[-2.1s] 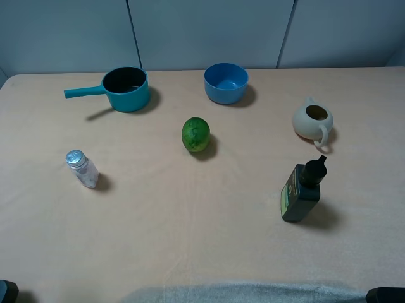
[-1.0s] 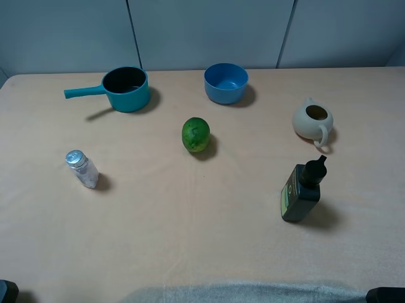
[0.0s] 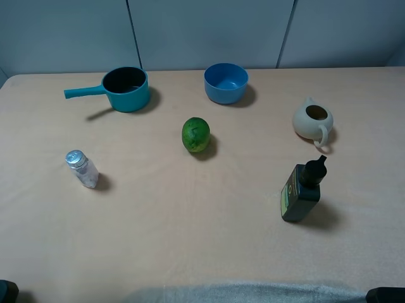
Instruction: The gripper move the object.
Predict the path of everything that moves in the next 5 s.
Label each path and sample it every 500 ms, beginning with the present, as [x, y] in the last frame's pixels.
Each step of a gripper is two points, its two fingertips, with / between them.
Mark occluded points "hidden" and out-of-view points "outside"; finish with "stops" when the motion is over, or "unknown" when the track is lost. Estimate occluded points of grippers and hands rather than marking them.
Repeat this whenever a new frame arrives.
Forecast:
black robot gripper: outside outside outside outside [32, 168]/[2, 155] [68, 172]/[17, 156] [95, 179]/[52, 160] [105, 183]/[66, 164] [102, 181]/[69, 165] [97, 178]/[73, 166] [96, 172]/[74, 162]

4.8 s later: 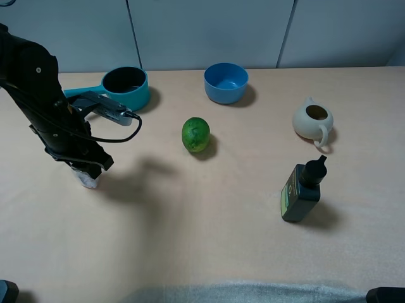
glass salt shaker with metal cap: [83, 170] [83, 160] [83, 150] [88, 145] [92, 141] [100, 138] [130, 144] [160, 151] [190, 158] [215, 169] [230, 181]
black robot gripper: [95, 177]/[74, 167] [96, 166]/[74, 156] [98, 156]/[75, 146] [103, 152]/[78, 142] [108, 148]/[82, 138] [116, 146]/[89, 135] [146, 153]/[120, 142] [176, 160]/[151, 148] [205, 168]/[181, 155] [226, 179]/[206, 165] [241, 192]/[221, 178]

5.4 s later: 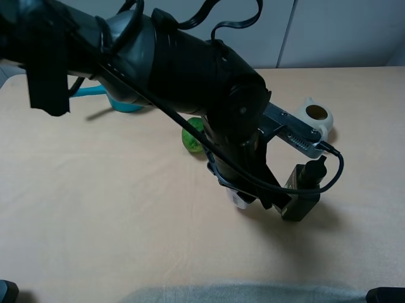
glass salt shaker with metal cap: [240, 189] [244, 203] stops
black robot gripper: [250, 201]/[232, 187] [254, 216]/[236, 200] [256, 215]/[238, 200] [260, 218]/[234, 197] [260, 218]/[231, 193] [257, 214]/[228, 190] [255, 209]/[225, 185] [264, 190]/[230, 168] [274, 172]/[235, 151] [248, 130]/[209, 122] [207, 90]/[165, 94]

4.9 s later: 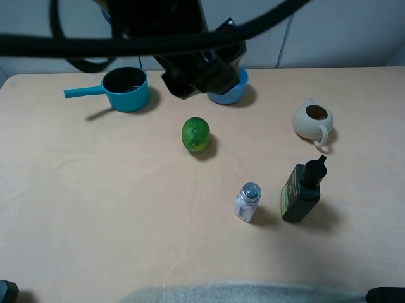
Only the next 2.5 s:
black robot gripper: [220, 92]/[182, 97] [174, 83]/[120, 87] outside outside outside outside

